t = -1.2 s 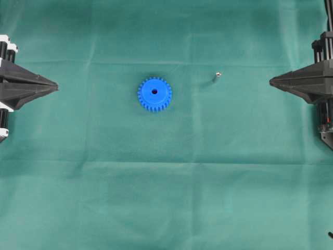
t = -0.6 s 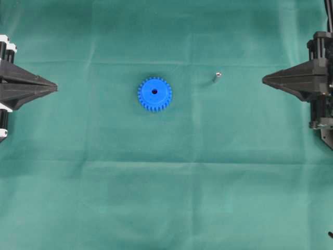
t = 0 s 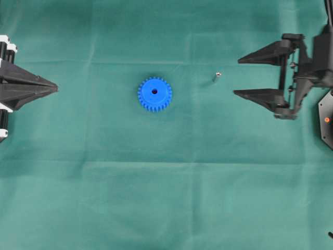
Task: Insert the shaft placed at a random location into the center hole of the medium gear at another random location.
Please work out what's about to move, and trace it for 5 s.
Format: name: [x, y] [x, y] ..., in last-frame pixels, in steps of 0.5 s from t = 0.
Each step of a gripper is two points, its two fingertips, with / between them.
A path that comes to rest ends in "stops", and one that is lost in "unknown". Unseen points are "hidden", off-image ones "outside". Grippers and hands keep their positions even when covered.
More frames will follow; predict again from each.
small metal shaft: [216, 78] [216, 78] [216, 78] [216, 78] [216, 74] [217, 67] [211, 66] [180, 72] [159, 80] [155, 85] [155, 87]
robot's right gripper: [232, 92]/[236, 58] [214, 88]/[220, 58] [211, 89]/[218, 63] [213, 77]/[214, 74] [213, 76]/[214, 72] [216, 64]/[217, 59] [211, 63]/[212, 59] [175, 71]/[176, 66] [151, 79]/[152, 75] [151, 84]/[151, 79] [150, 88]/[150, 83]

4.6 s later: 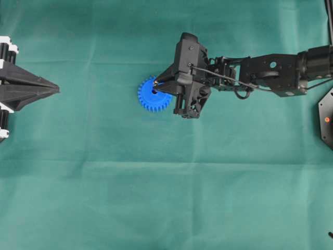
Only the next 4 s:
robot's right gripper: [151, 86]/[152, 81] [150, 88]/[150, 83] [150, 87]/[150, 83] [151, 90]/[152, 86] [150, 91]/[151, 86] [149, 101]/[152, 78] [149, 104]/[152, 75] [148, 94]/[153, 63] [154, 95]/[159, 64]

